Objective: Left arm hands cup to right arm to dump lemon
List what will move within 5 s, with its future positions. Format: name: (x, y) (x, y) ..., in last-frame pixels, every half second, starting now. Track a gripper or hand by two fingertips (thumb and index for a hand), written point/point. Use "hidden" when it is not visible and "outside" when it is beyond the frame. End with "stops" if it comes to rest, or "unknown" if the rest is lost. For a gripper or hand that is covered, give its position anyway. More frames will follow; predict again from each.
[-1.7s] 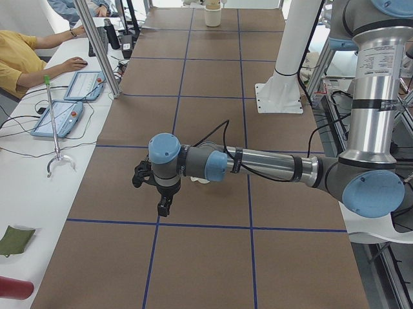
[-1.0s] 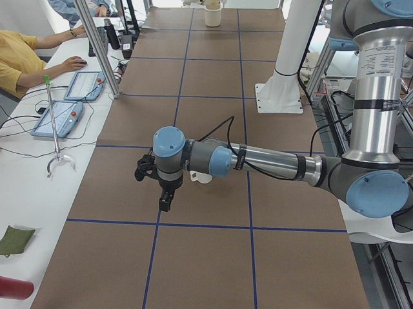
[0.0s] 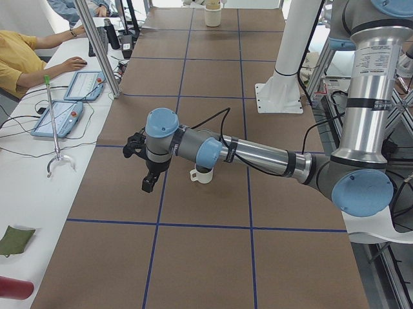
white mug: (203, 174) (203, 174) (203, 174) (203, 174) (203, 174) (195, 159) (187, 144) (177, 122) (166, 98) (162, 79) (167, 70)
robot's left gripper: (150, 190)/(162, 171) (166, 180)/(175, 162) (187, 184)/(191, 166) (199, 184)/(202, 167) (201, 179)/(202, 174) (203, 167)/(203, 166) (191, 151)/(191, 150) (173, 124)/(174, 124) (161, 97)/(161, 96) (163, 78)/(163, 77) (169, 69)/(169, 68)
robot's right gripper: (193, 1)/outside (193, 12)/(190, 7) (193, 16)/(191, 11) (194, 16)/(191, 11) (194, 16)/(191, 11) (193, 16)/(190, 11) (181, 16)/(177, 11) (172, 31)/(166, 24) (171, 47)/(164, 37) (179, 59)/(171, 49) (184, 66)/(176, 57)

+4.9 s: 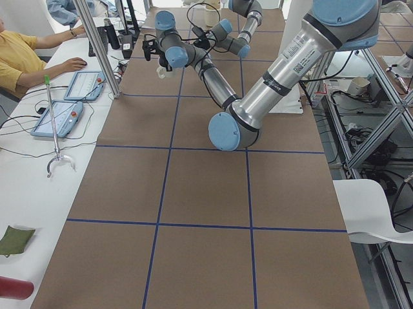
white mug: (166, 71) (170, 69) (173, 66) (175, 65) (177, 64) (178, 63) (180, 62) (181, 62) hidden (168, 33) (176, 23)
robot's left gripper: (168, 71)/(167, 70) (172, 67)/(172, 67) (175, 66)/(175, 65) (177, 65)/(177, 64) (178, 64)/(178, 64) (181, 62)/(181, 61) (182, 61)/(182, 60) (182, 64)/(181, 56) (170, 72)/(170, 56) (151, 96)/(156, 81) (140, 134)/(150, 119)
robot's right gripper: (184, 65)/(176, 55) (184, 67)/(176, 58) (184, 67)/(176, 57) (184, 67)/(176, 57) (184, 67)/(176, 57) (184, 67)/(176, 57) (183, 67)/(176, 57) (183, 67)/(176, 57) (178, 61)/(172, 52) (167, 47)/(163, 39) (168, 31)/(164, 24)

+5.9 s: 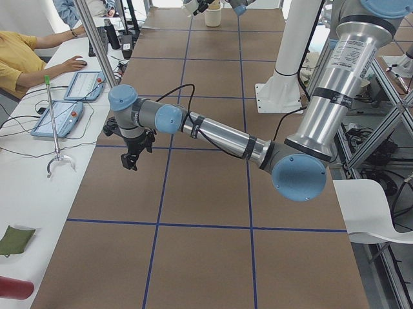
white mug: (190, 7) (201, 3) (209, 2) stops
robot's right gripper: (194, 14)/(190, 10) (203, 8)/(201, 7) (208, 0)/(206, 2) outside/(211, 2) outside/(215, 3) outside/(217, 1) outside/(217, 2) outside outside outside outside

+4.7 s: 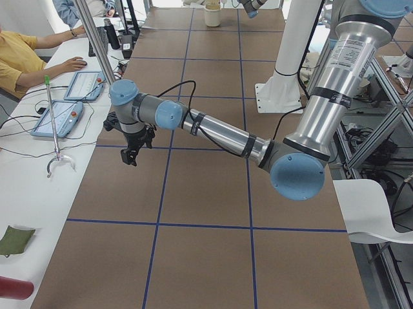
white mug: (212, 2) (212, 2) (212, 2) (210, 1) (205, 2) (199, 5) (192, 11) (180, 24) (168, 37) hidden hidden
robot's left gripper: (135, 164)/(149, 149) (135, 165)/(149, 149) (135, 166)/(149, 150) (135, 167)/(149, 151) (136, 167)/(150, 151) (136, 166)/(150, 150) (137, 157)/(150, 140) (142, 131)/(150, 114) (150, 102)/(154, 86) (153, 86)/(154, 70) (155, 77)/(152, 62)
robot's right gripper: outside outside outside outside/(216, 1) (215, 1)/(213, 7) (208, 12)/(206, 11) (193, 19)/(190, 15) (178, 32)/(174, 26) (169, 50)/(166, 43) (163, 59)/(160, 50) (160, 64)/(158, 54)

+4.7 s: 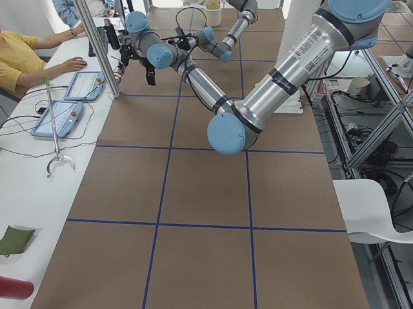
hand on the right: (86, 30)/(90, 26) (82, 44)/(86, 41) (78, 57)/(83, 57) stops
robot's left gripper: (154, 81)/(153, 66) (157, 73)/(154, 57) (159, 68)/(155, 54) (162, 69)/(159, 55) (163, 69)/(160, 55) (164, 69)/(161, 55) (164, 67)/(162, 58) (166, 66)/(165, 61) stops
robot's right gripper: (161, 60)/(159, 51) (161, 67)/(159, 56) (164, 70)/(162, 59) (166, 72)/(164, 61) stops

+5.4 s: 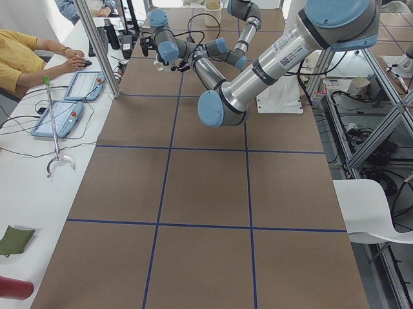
white mug: (165, 64) (164, 64) (163, 67) (159, 77) (155, 87) (156, 104) (163, 131) (172, 153) (181, 173) stops
robot's left gripper: (166, 65)/(165, 65) (165, 65)/(165, 65) (163, 65)/(163, 65) (156, 75)/(156, 74) (150, 83)/(150, 83) (153, 104)/(153, 103) (161, 138)/(161, 138) (174, 166)/(174, 165) (176, 174)/(176, 174) (175, 178)/(178, 170) (162, 190)/(171, 173)
robot's right gripper: (172, 69)/(169, 57) (184, 72)/(181, 60) (192, 64)/(189, 53) (183, 59)/(180, 47) (171, 54)/(168, 44) (166, 41)/(165, 33) (168, 24)/(168, 18) (174, 13)/(174, 7) (178, 4)/outside (182, 4)/outside (184, 6)/outside

